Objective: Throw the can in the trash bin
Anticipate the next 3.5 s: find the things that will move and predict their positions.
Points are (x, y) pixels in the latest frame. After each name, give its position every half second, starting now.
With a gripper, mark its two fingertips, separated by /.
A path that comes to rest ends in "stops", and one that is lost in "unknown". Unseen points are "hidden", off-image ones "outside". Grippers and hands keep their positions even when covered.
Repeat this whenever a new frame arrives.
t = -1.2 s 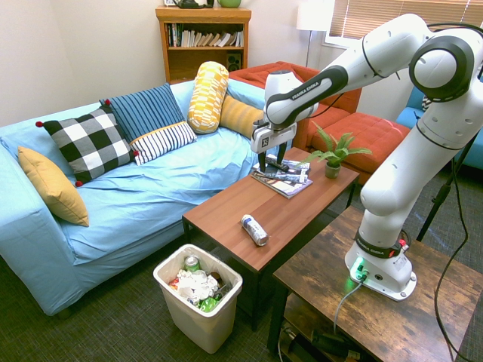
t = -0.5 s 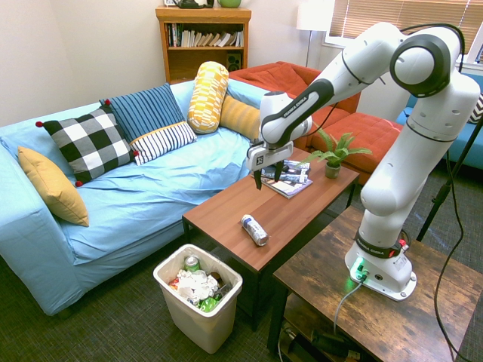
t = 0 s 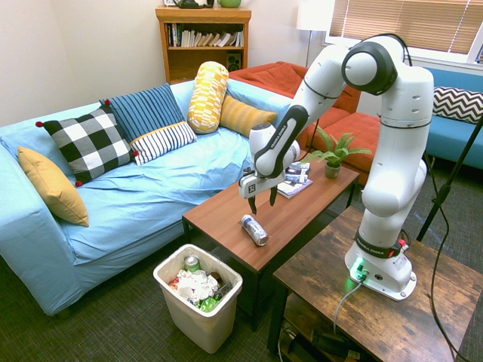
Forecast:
silver and blue can: (255, 230) (255, 230) (255, 230) (255, 230) (243, 225) (222, 229) (205, 247) (200, 248)
robot gripper: (254, 214)/(272, 206) (251, 223)/(268, 214) (248, 232)/(265, 223) (248, 234)/(262, 227) (237, 229)/(248, 222) (217, 233)/(226, 226) (198, 252)/(207, 243) (193, 253)/(202, 244)

